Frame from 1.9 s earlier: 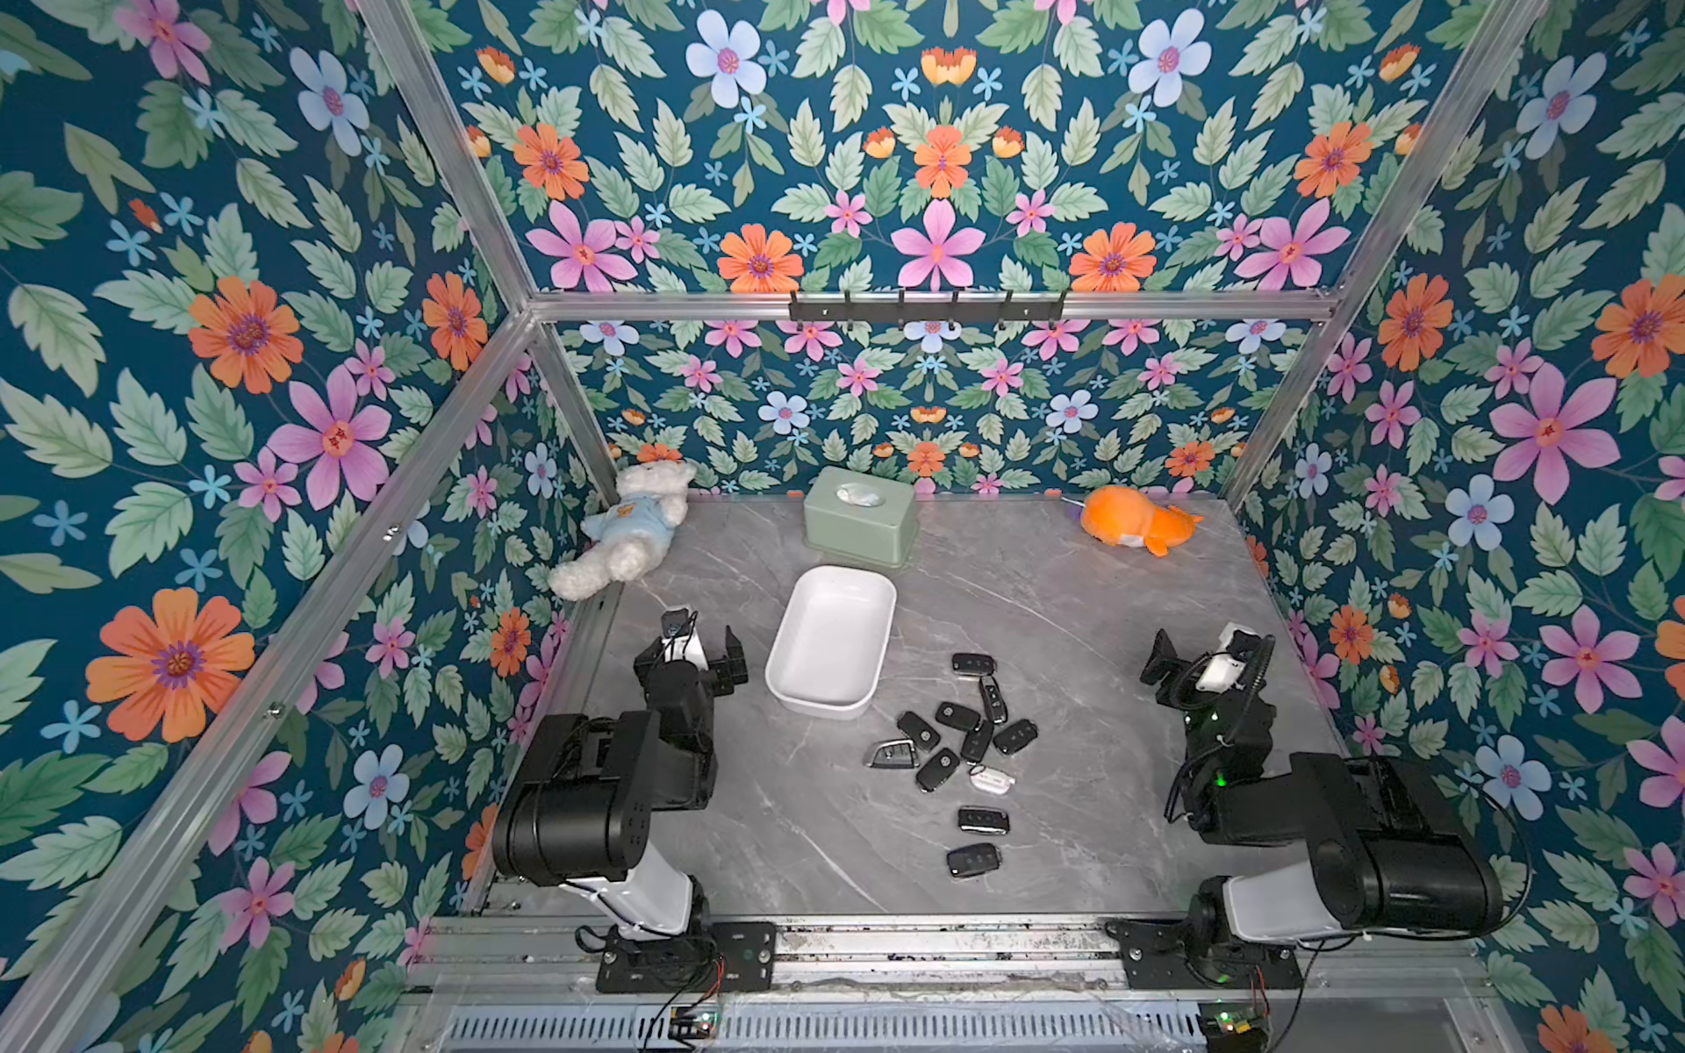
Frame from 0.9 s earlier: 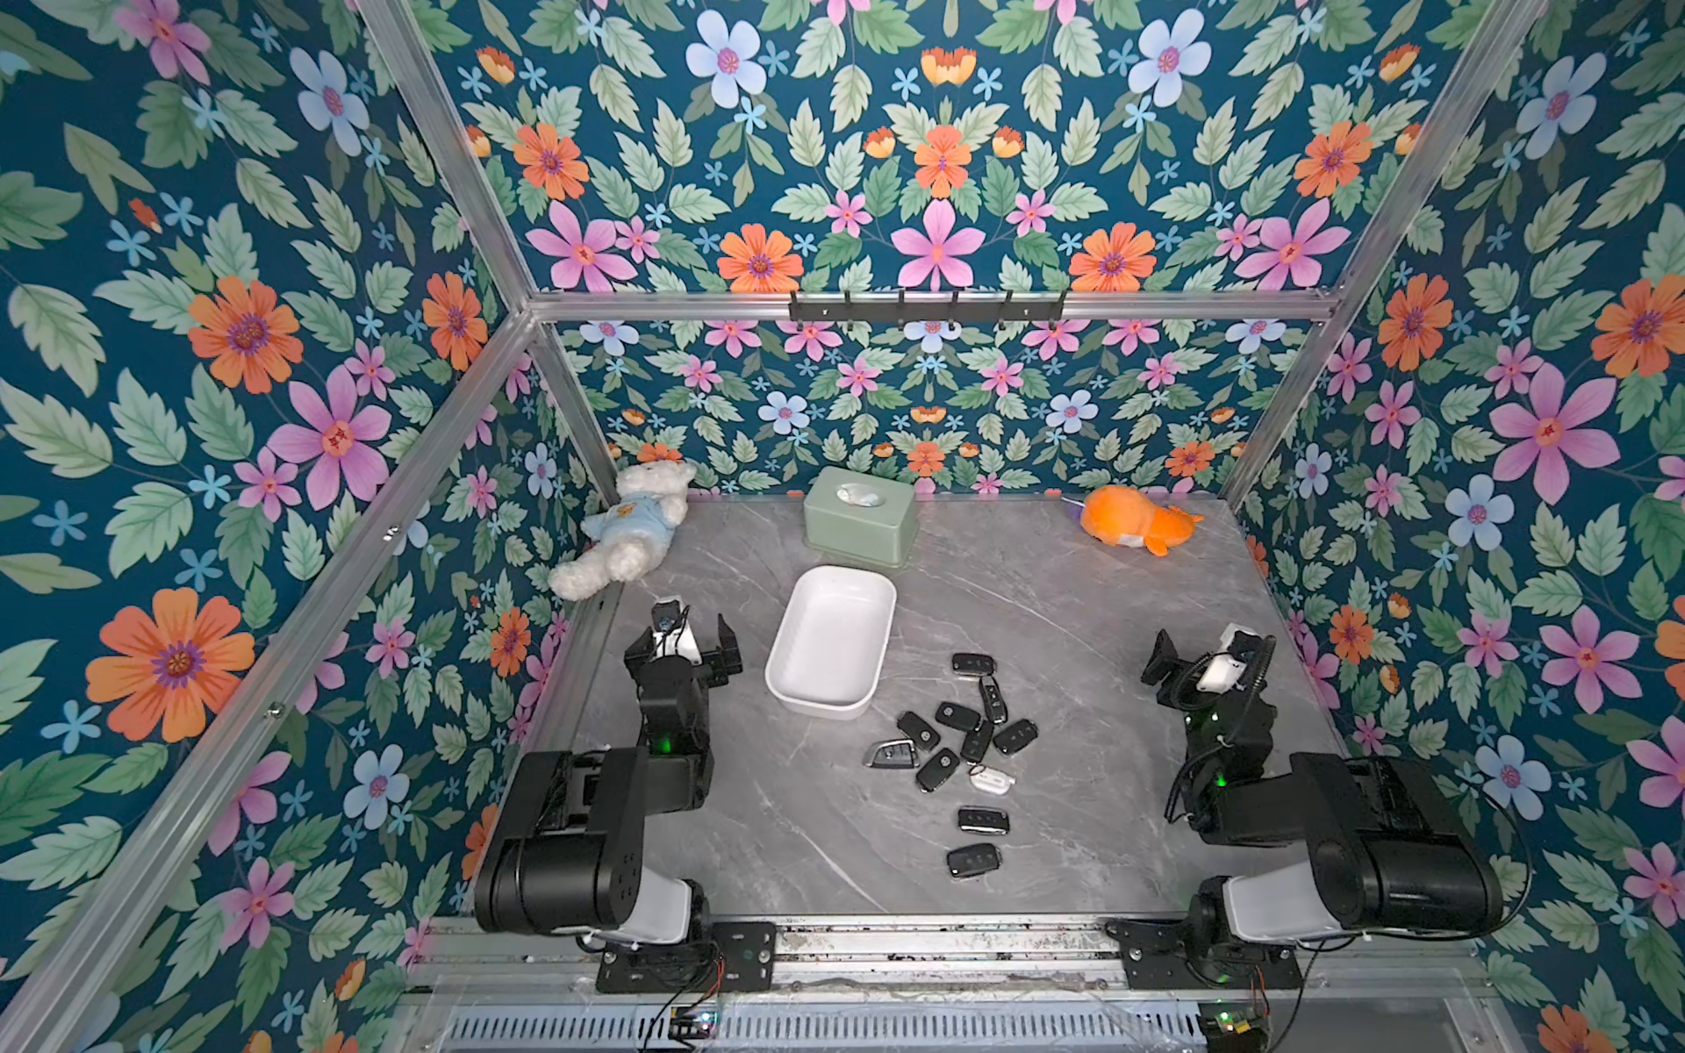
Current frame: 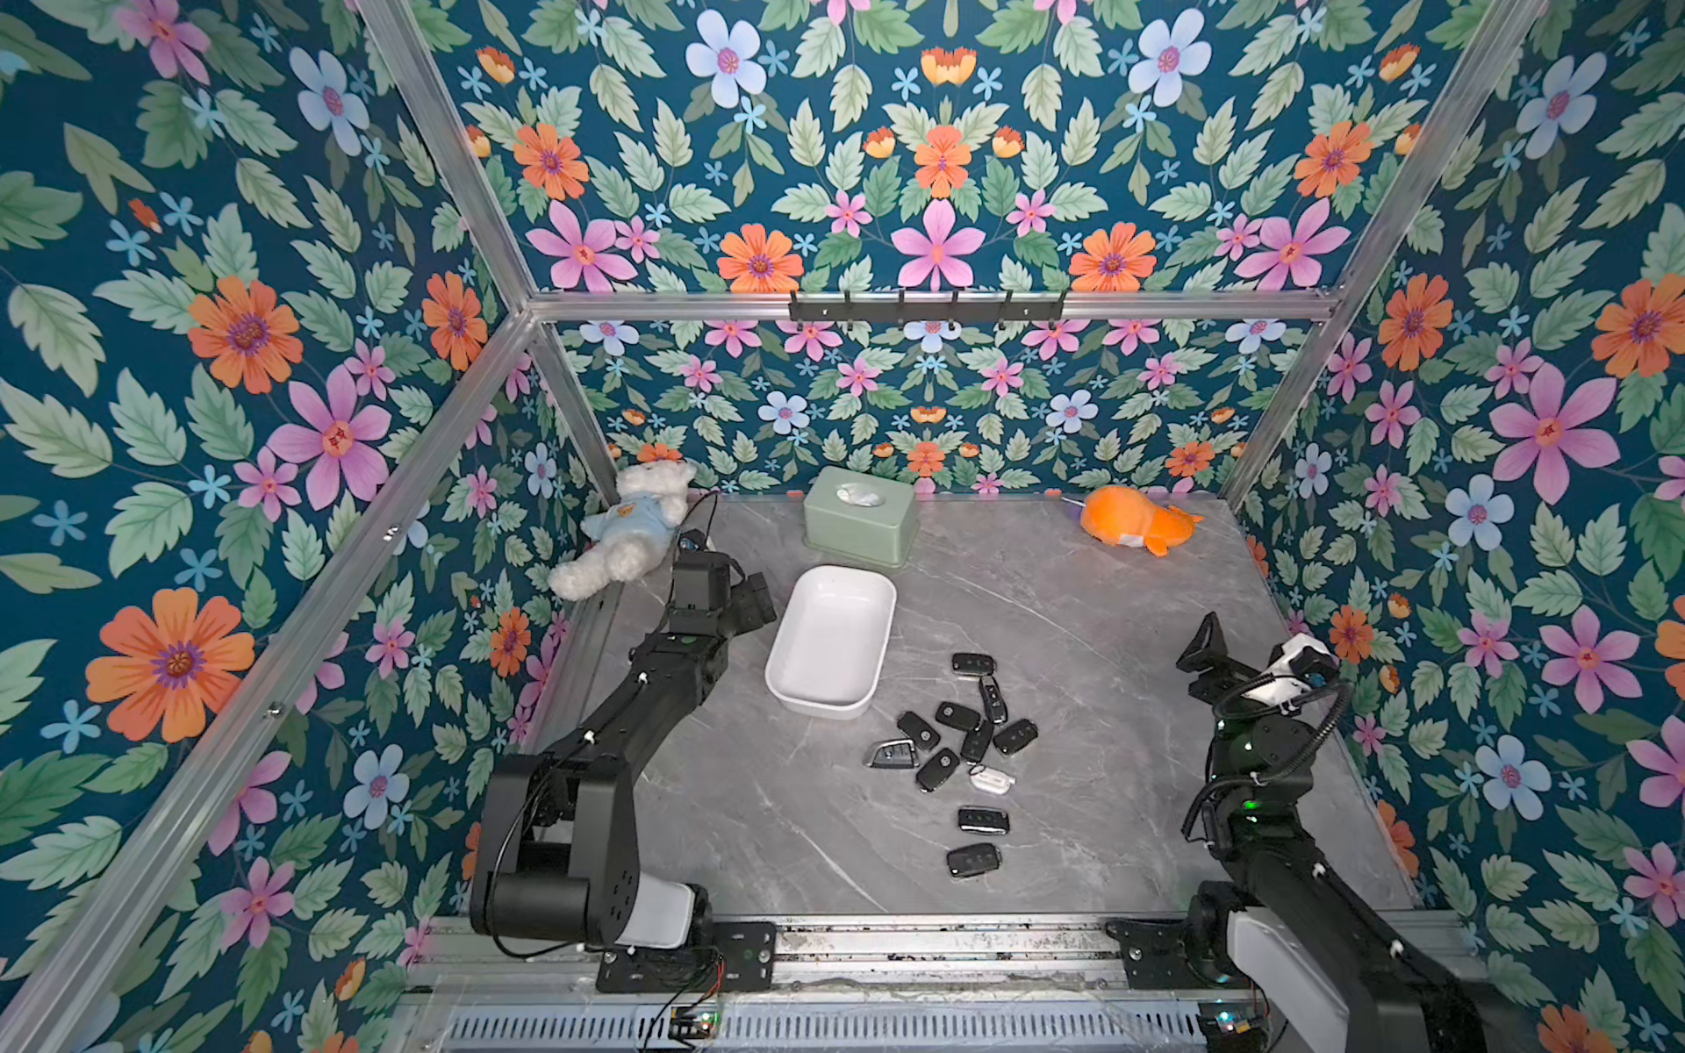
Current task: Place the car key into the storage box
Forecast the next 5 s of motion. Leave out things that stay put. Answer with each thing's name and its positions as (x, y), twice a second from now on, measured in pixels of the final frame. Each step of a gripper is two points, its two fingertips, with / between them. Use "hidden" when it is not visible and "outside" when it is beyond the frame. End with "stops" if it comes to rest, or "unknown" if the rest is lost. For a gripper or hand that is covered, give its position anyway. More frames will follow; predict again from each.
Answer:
white storage box: (832, 640) (832, 640) (832, 640) (840, 637) (862, 635) (879, 641) (885, 641) (894, 635) (907, 624) (917, 615) (919, 613)
robot's left gripper: (704, 604)/(759, 586) (800, 582)/(850, 578) (850, 577)/(890, 579) (876, 584)/(911, 590) (931, 603)/(965, 614) (938, 606)/(977, 615) (794, 655)/(841, 633) (800, 671)/(840, 639) (821, 618)/(860, 591) (830, 583)/(870, 561) (786, 613)/(839, 589)
robot's right gripper: (1209, 616)/(1273, 646) (1145, 593)/(1191, 625) (1082, 596)/(1118, 621) (1076, 605)/(1109, 628) (1081, 610)/(1115, 632) (1079, 614)/(1113, 635) (1058, 607)/(1090, 625) (1048, 613)/(1080, 630) (1042, 634)/(1075, 649) (1001, 670)/(1036, 679) (980, 678)/(1013, 681)

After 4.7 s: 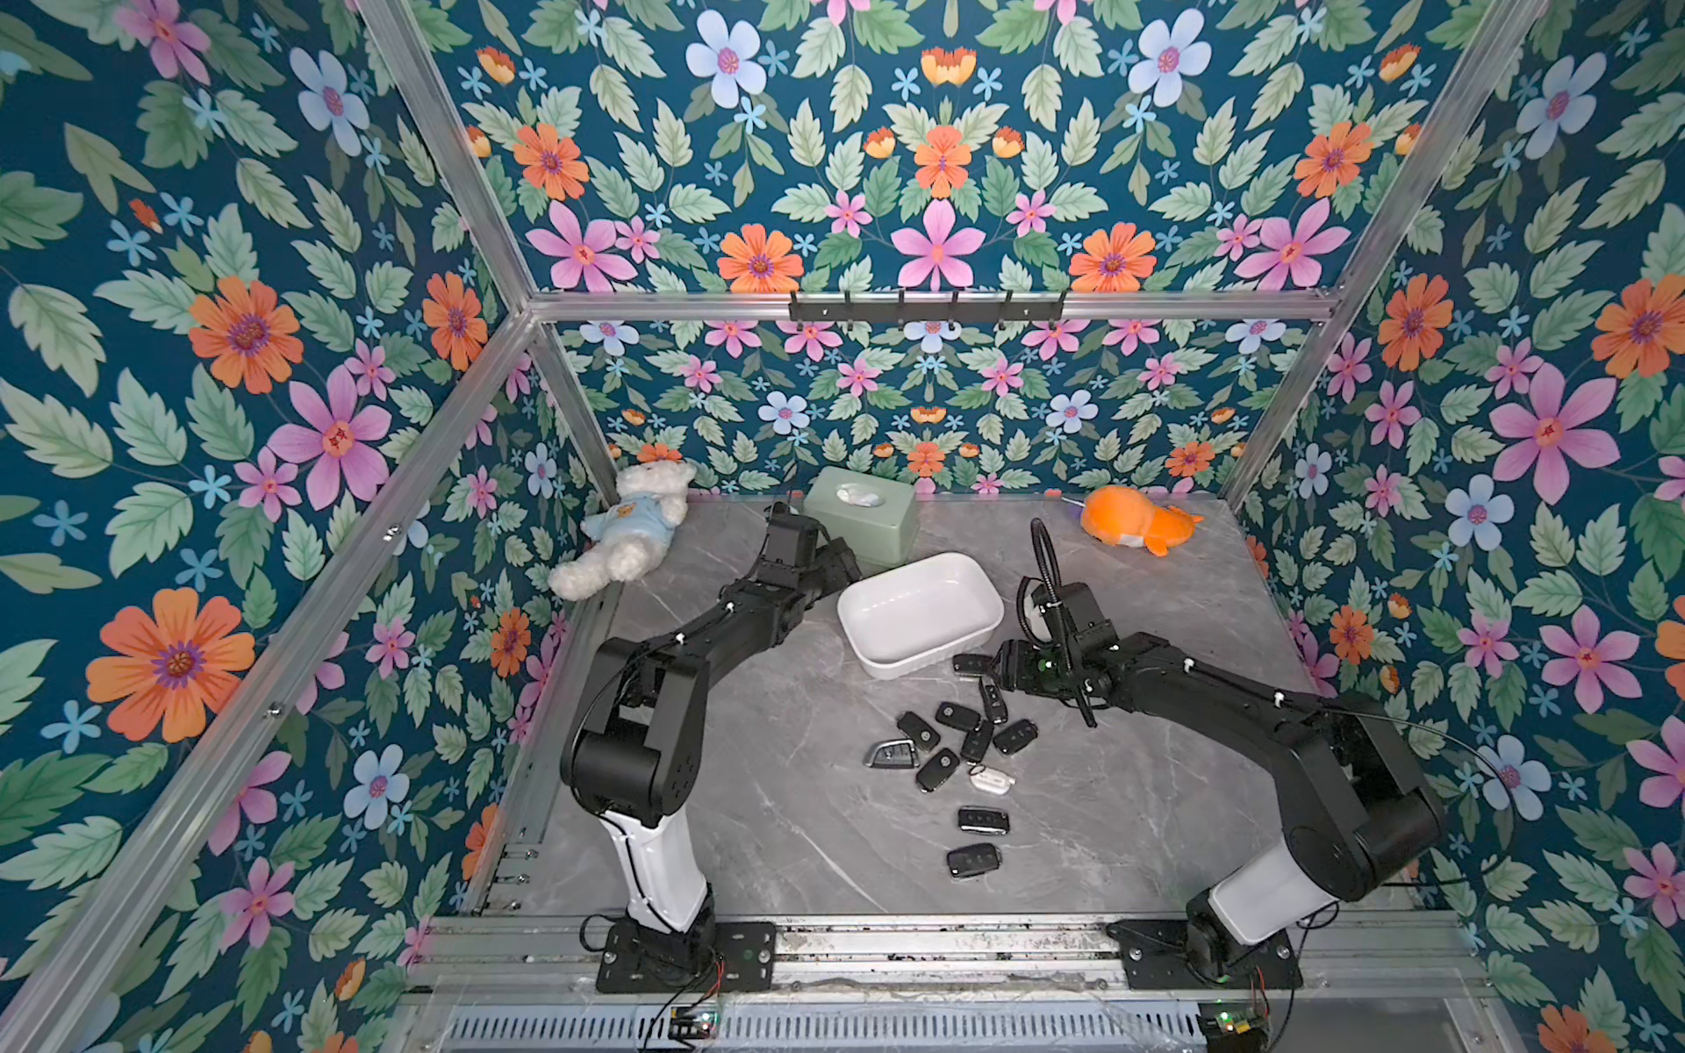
slim black car key: (993, 700) (993, 700) (993, 700) (993, 700) (993, 700) (997, 696) (1009, 658) (981, 596) (960, 587) (956, 606) (954, 613)
robot's left gripper: (808, 577)/(852, 555) (781, 636)/(833, 610) (779, 637)/(831, 609) (778, 638)/(830, 611) (777, 637)/(829, 610) (770, 633)/(822, 604) (767, 635)/(818, 605) (760, 648)/(810, 618) stops
robot's right gripper: (989, 670)/(1024, 676) (976, 683)/(1008, 686) (981, 693)/(1009, 692) (983, 692)/(1009, 691) (984, 690)/(1004, 689) (987, 683)/(1007, 683) (1003, 643)/(1022, 644) (975, 573)/(994, 573) (946, 567)/(964, 565) (946, 593)/(963, 590) (940, 592)/(965, 587)

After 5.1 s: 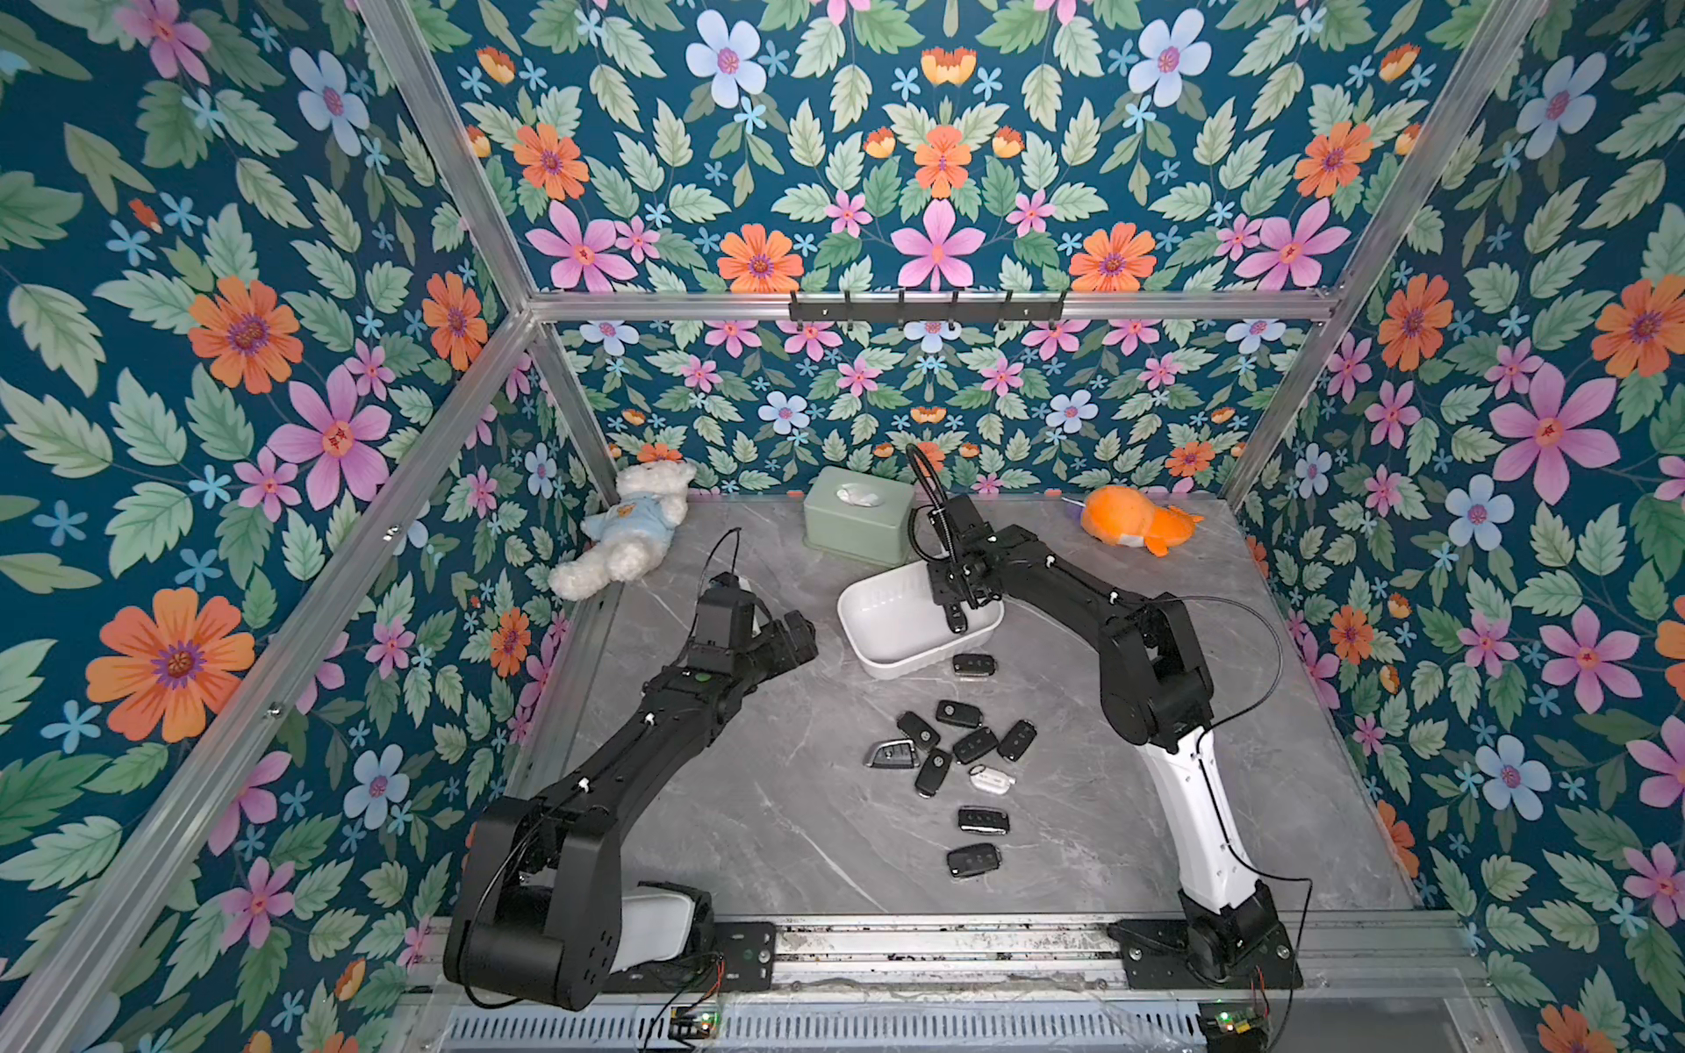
robot's left gripper: (758, 652)/(811, 628) (783, 642)/(829, 613) (804, 640)/(845, 606) (793, 643)/(835, 607) (788, 645)/(832, 610) stops
robot's right gripper: (939, 587)/(965, 582) (971, 614)/(1001, 610) (981, 669)/(1017, 664) (956, 662)/(991, 653) (952, 659)/(988, 645) (950, 665)/(984, 649) (952, 679)/(986, 665) (955, 670)/(983, 659) (958, 671)/(984, 658) (965, 677)/(988, 666) (977, 684)/(995, 677)

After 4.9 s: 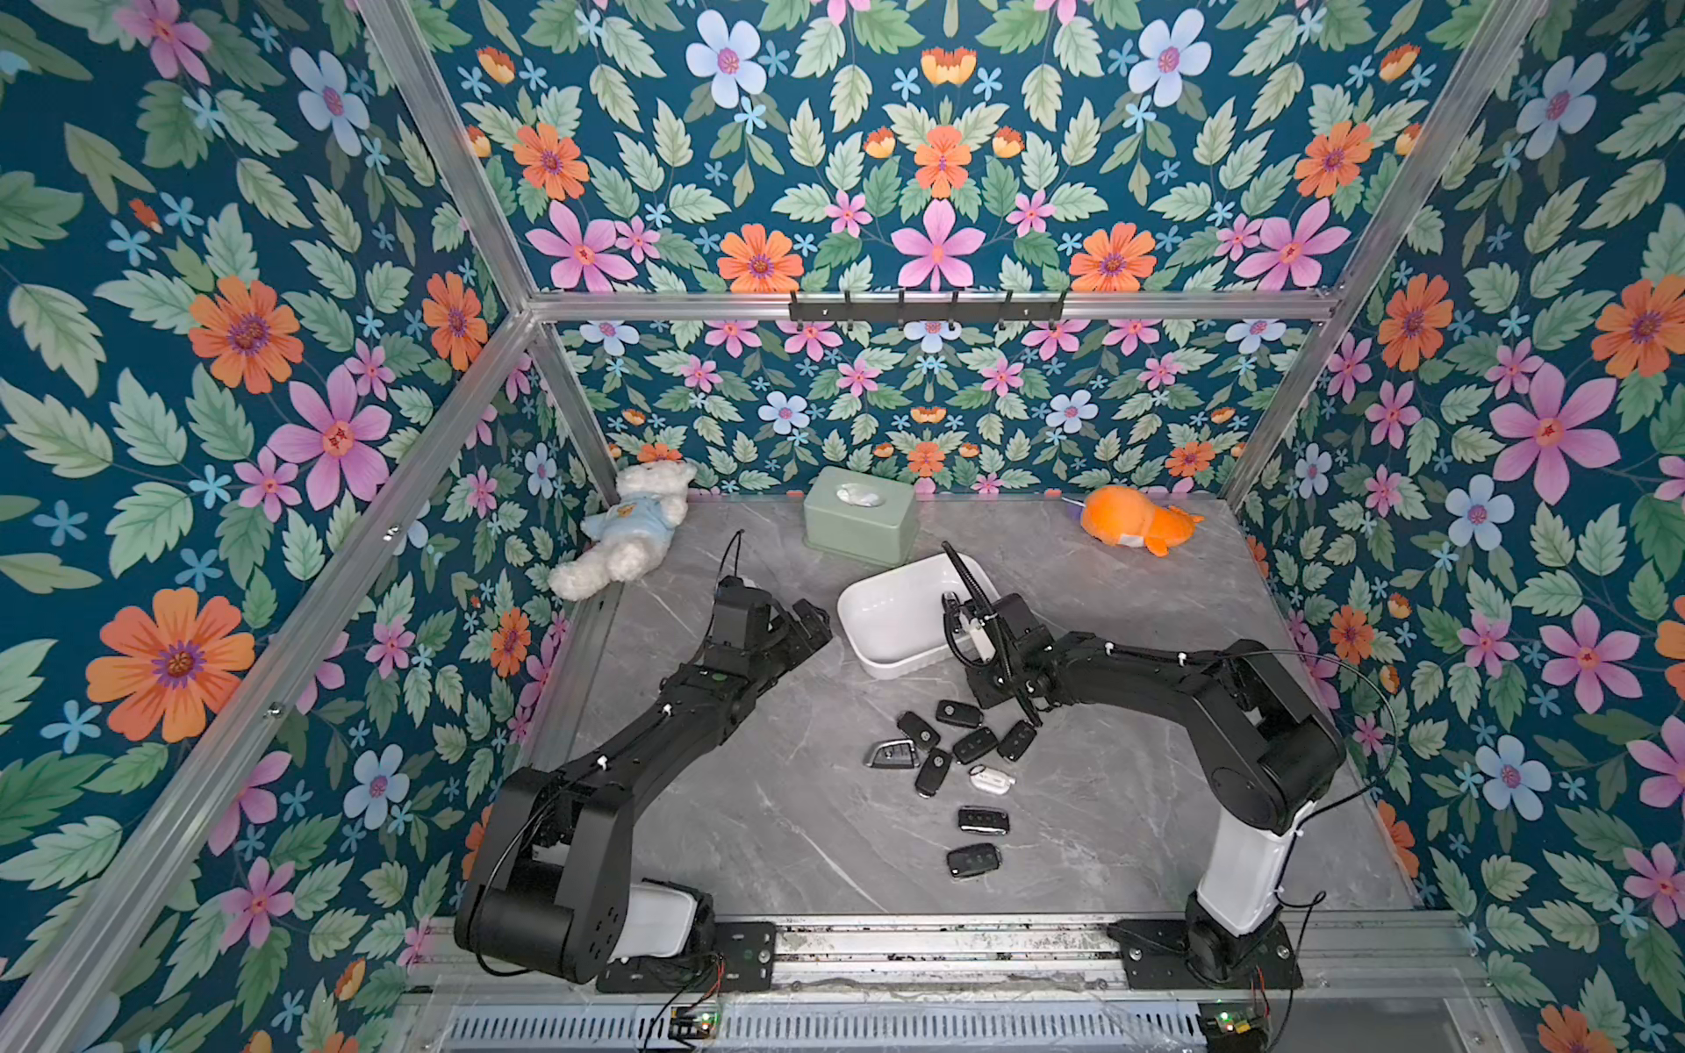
black car key: (985, 679) (1008, 652) (987, 599) (939, 583) (923, 598) (923, 607) stops
robot's left gripper: (780, 650)/(825, 615) (781, 645)/(824, 610) (778, 661)/(819, 625) (774, 661)/(818, 629) (769, 664)/(814, 633) (769, 659)/(815, 628) (763, 644)/(814, 619) (799, 667)/(857, 659) (849, 685)/(906, 700) (871, 706)/(925, 731) (877, 728)/(928, 754)
robot's right gripper: (972, 682)/(991, 674) (1001, 653)/(1021, 649) (979, 590)/(999, 588) (925, 571)/(944, 568) (916, 592)/(936, 588) (920, 609)/(940, 604) (916, 580)/(947, 574) (953, 601)/(998, 599) (1001, 644)/(1046, 659) (1005, 672)/(1040, 695) (1004, 664)/(1039, 689)

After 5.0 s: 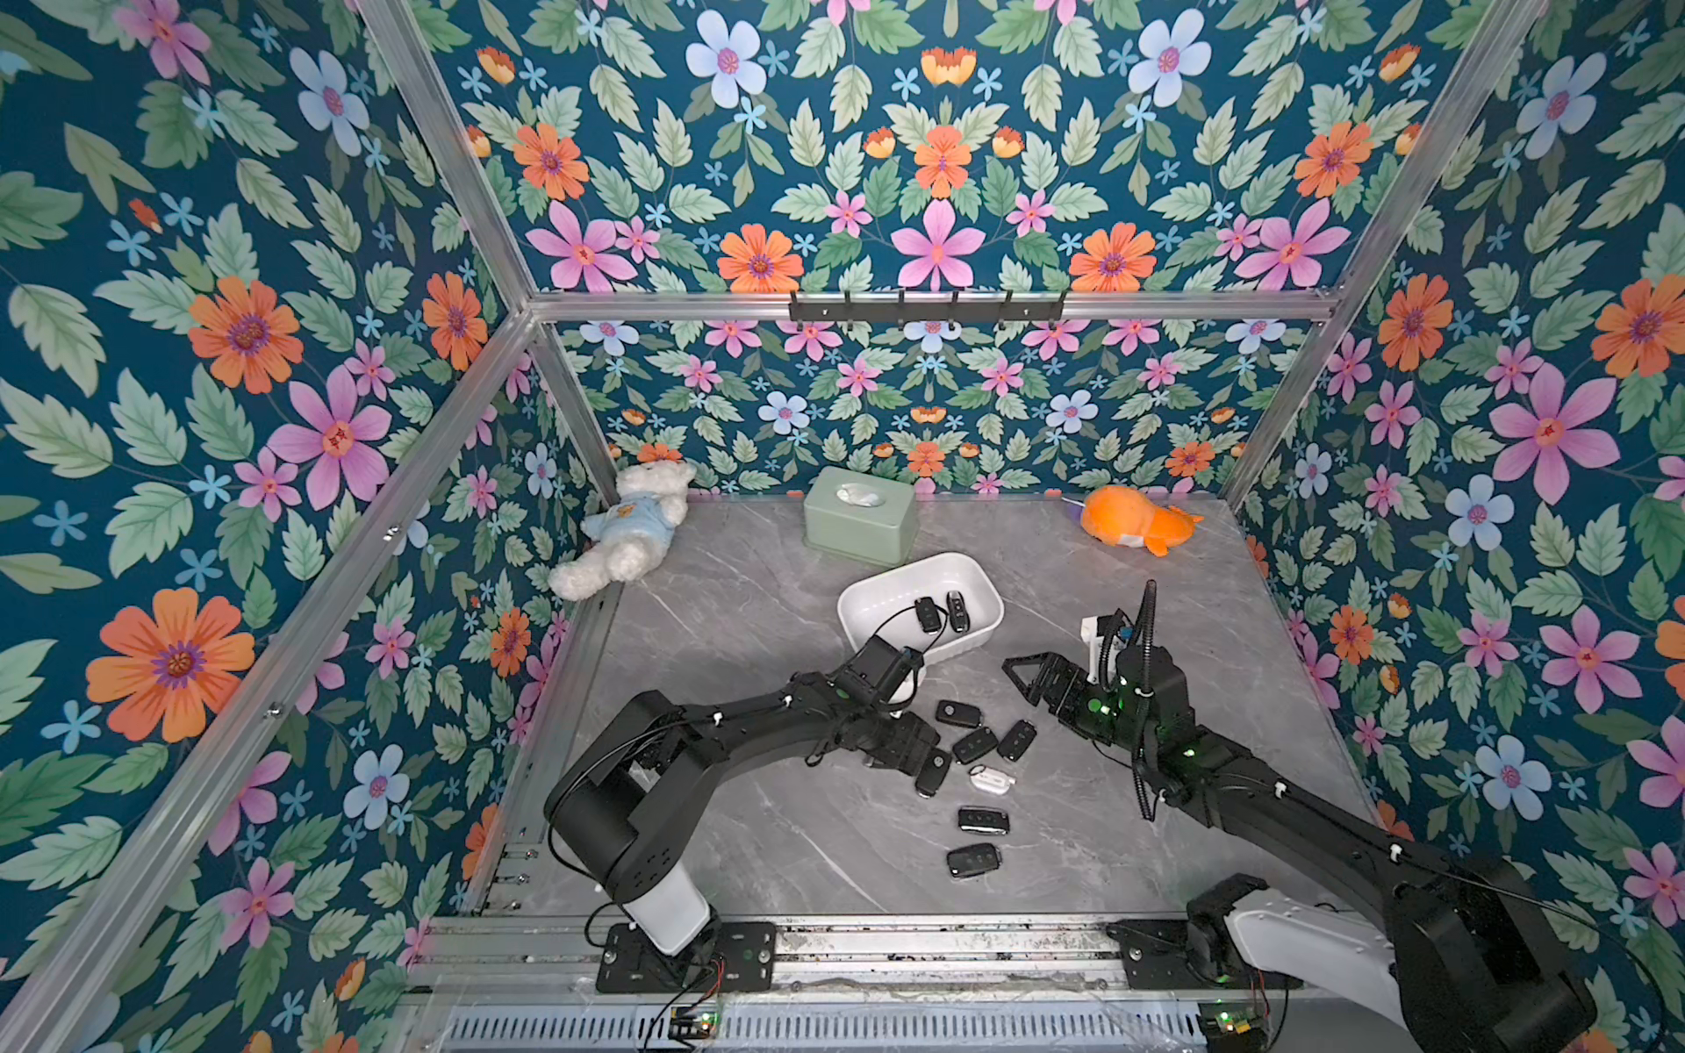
robot's left gripper: (877, 728)/(928, 754) (886, 743)/(933, 765) (879, 744)/(922, 761) (865, 749)/(906, 775) (869, 753)/(909, 781) (885, 747)/(913, 768) (881, 752)/(902, 768) (876, 710)/(901, 723) (882, 626)/(908, 629) (873, 603)/(899, 601) (868, 628)/(892, 625)
robot's right gripper: (1004, 664)/(1039, 689) (1004, 662)/(1038, 686) (1005, 663)/(1038, 688) (1005, 665)/(1038, 690) (1003, 661)/(1037, 687) (1003, 657)/(1038, 682) (1003, 658)/(1037, 683) (1000, 653)/(1034, 678) (1004, 636)/(1040, 660) stops

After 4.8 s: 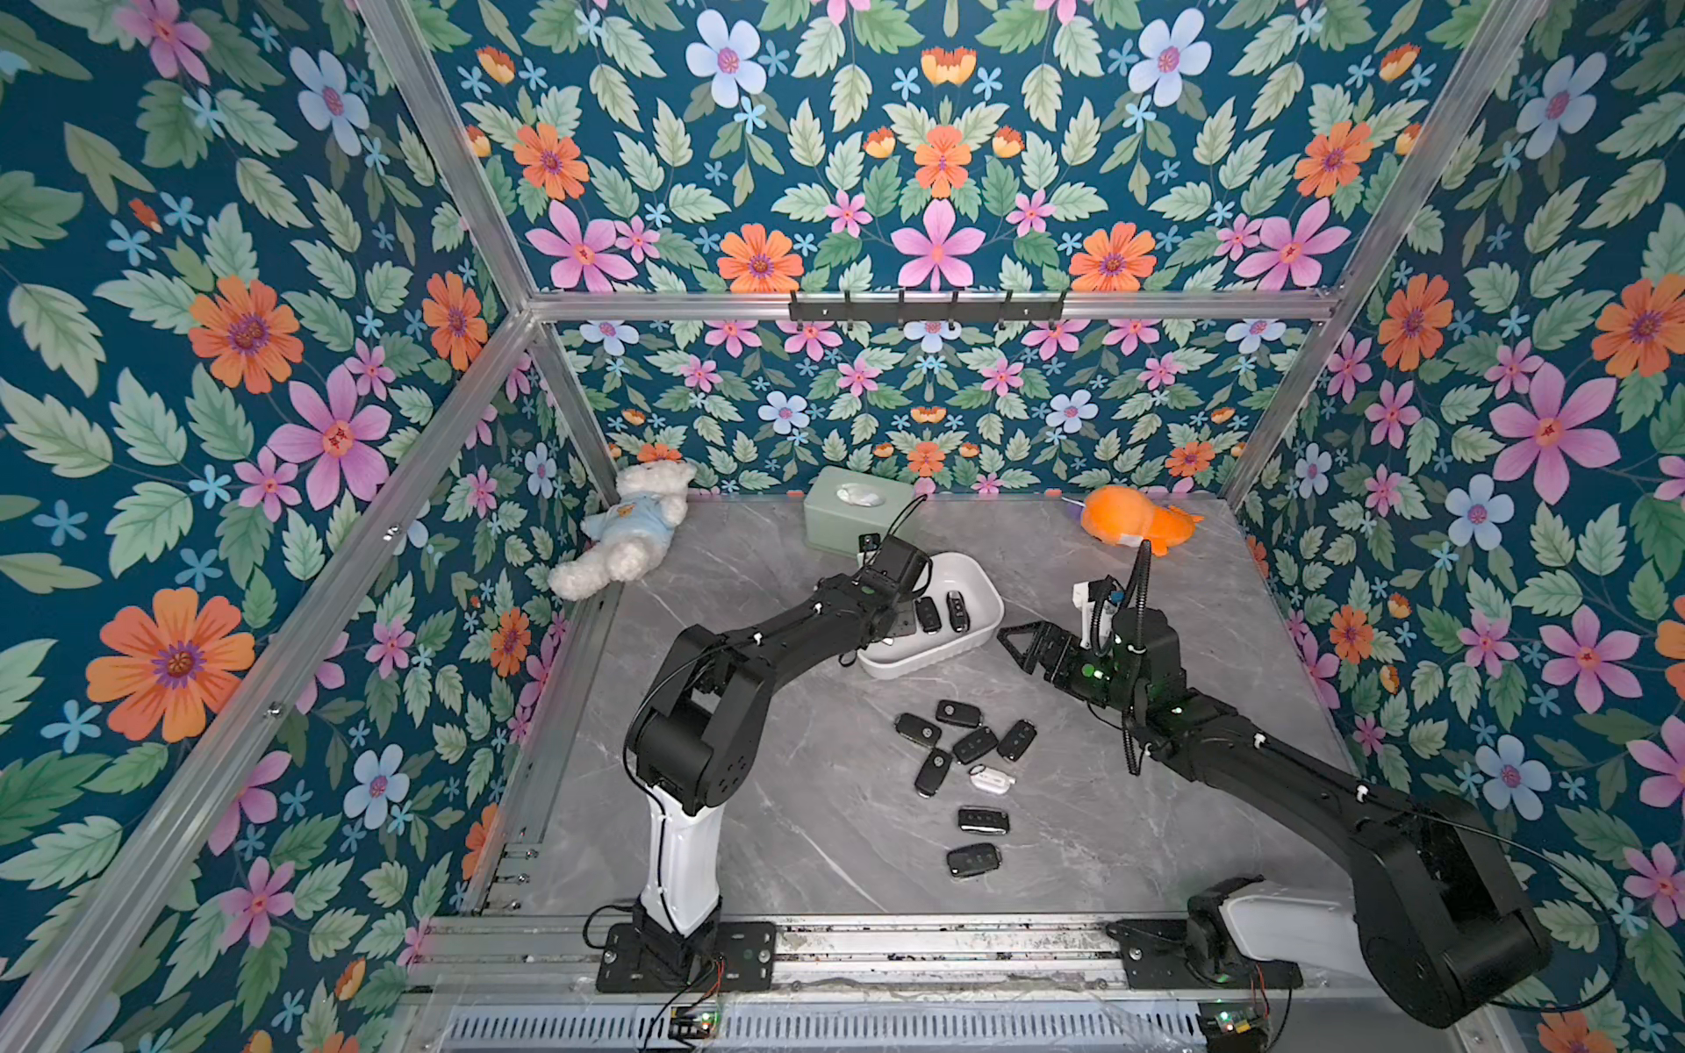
rounded black car key: (958, 713) (958, 713) (958, 713) (958, 713) (958, 713) (958, 713) (959, 713) (963, 713) (968, 712) (972, 688) (951, 642)
robot's left gripper: (870, 617)/(895, 614) (869, 630)/(892, 626) (865, 629)/(899, 624) (860, 591)/(901, 584) (831, 633)/(890, 615) (815, 700)/(867, 671) (813, 731)/(861, 697) (815, 731)/(862, 695) (810, 729)/(857, 693) (789, 716)/(833, 676) (780, 688)/(821, 648)
robot's right gripper: (1000, 633)/(1036, 653) (1005, 629)/(1043, 648) (1003, 632)/(1043, 649) (1006, 662)/(1043, 678) (975, 695)/(1014, 697) (955, 709)/(995, 694) (953, 718)/(990, 698) (949, 720)/(982, 699) (956, 710)/(973, 698) (960, 680)/(979, 670) (933, 622)/(953, 616)

